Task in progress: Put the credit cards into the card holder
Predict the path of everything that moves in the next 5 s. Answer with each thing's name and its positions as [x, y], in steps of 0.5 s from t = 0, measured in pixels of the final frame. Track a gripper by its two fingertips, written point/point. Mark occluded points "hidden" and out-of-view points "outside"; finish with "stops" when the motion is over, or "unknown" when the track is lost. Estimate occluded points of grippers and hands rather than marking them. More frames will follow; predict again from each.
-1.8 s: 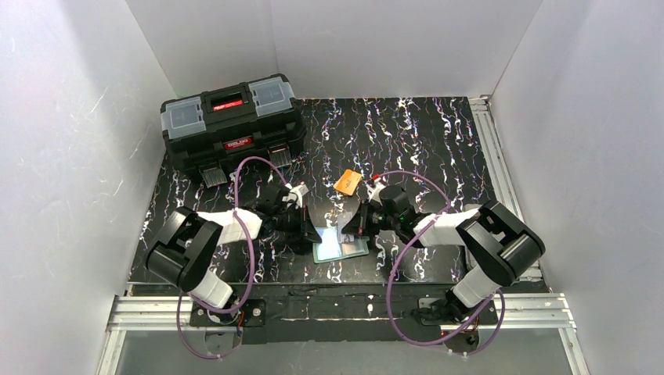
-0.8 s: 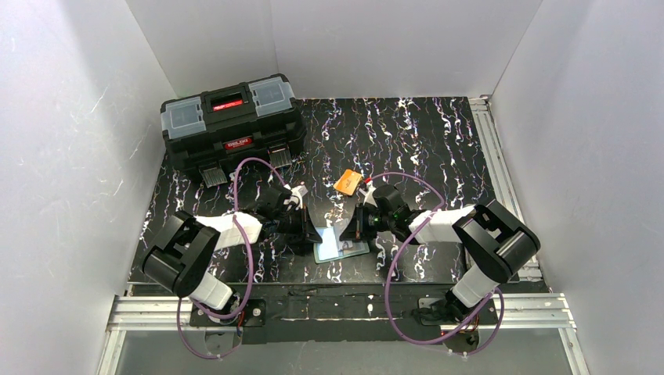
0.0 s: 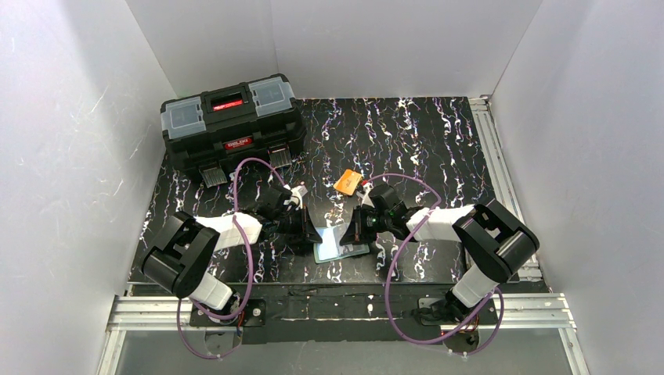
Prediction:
robot's right gripper: [341, 243]/[341, 243] [339, 243]/[339, 243] [331, 242]/[344, 244] [331, 244]/[353, 244] [332, 249]/[355, 246] [339, 254]/[363, 249] [339, 250]/[362, 245] [337, 242]/[359, 238] [336, 237]/[354, 237] [336, 238]/[350, 240] [332, 240]/[343, 242]

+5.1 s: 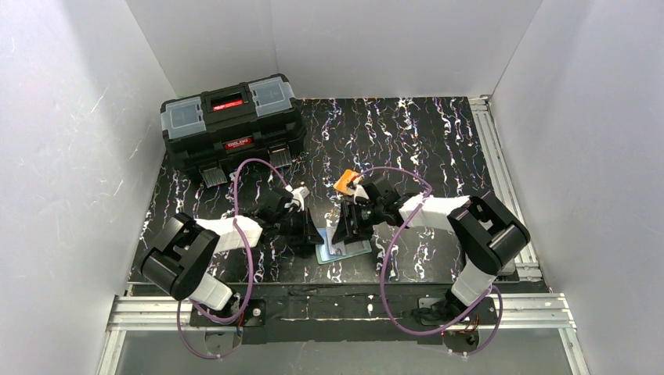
silver credit card: [336, 242] [335, 242] [335, 242] [334, 242] [333, 241] [331, 239] [346, 239] stops
robot's right gripper: [332, 240]/[344, 242] [332, 238]/[343, 239] [335, 241]/[346, 242] [334, 240]/[342, 241] [336, 239]/[339, 239] [336, 235]/[336, 235] [352, 238]/[352, 238] [354, 232]/[354, 232] [352, 237]/[352, 237] stops

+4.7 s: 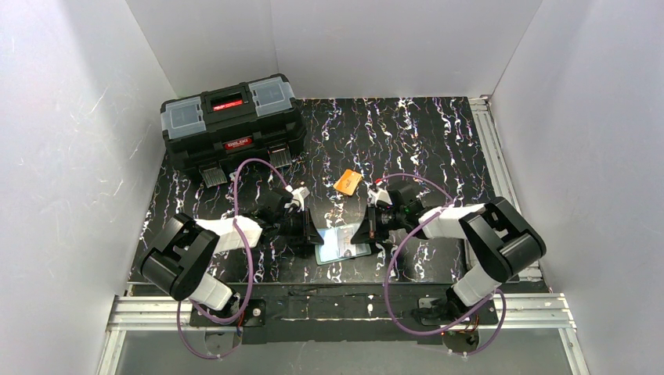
light green card holder: [342, 244] [342, 244] [342, 244] [341, 244] [341, 245] [341, 245] [339, 246] [336, 247] [333, 247] [328, 246] [325, 245]
silver credit card: [348, 240] [346, 241] [345, 241] [343, 241] [339, 243] [335, 244] [331, 245] [325, 246] [320, 245] [316, 244] [313, 243]
robot's right gripper: [352, 241]/[352, 241] [350, 240]/[350, 240] [350, 240]/[350, 240] [347, 240]/[347, 240] [347, 240]/[347, 240] [333, 243]/[346, 241] [322, 248]/[341, 244] [318, 251]/[337, 245] [314, 252]/[331, 246] [330, 237]/[348, 233] [354, 247]/[379, 242]

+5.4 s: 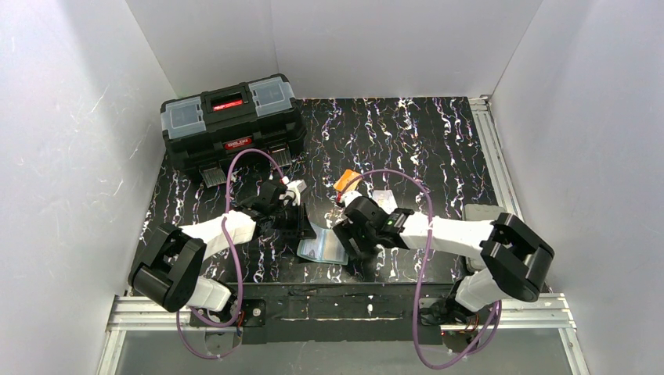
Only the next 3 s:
robot's right gripper: [347, 250]/[369, 236] [344, 251]/[364, 235] [345, 249]/[366, 234] [348, 239]/[372, 225] [355, 241]/[382, 229] [356, 249]/[369, 243] [356, 249]/[366, 247]

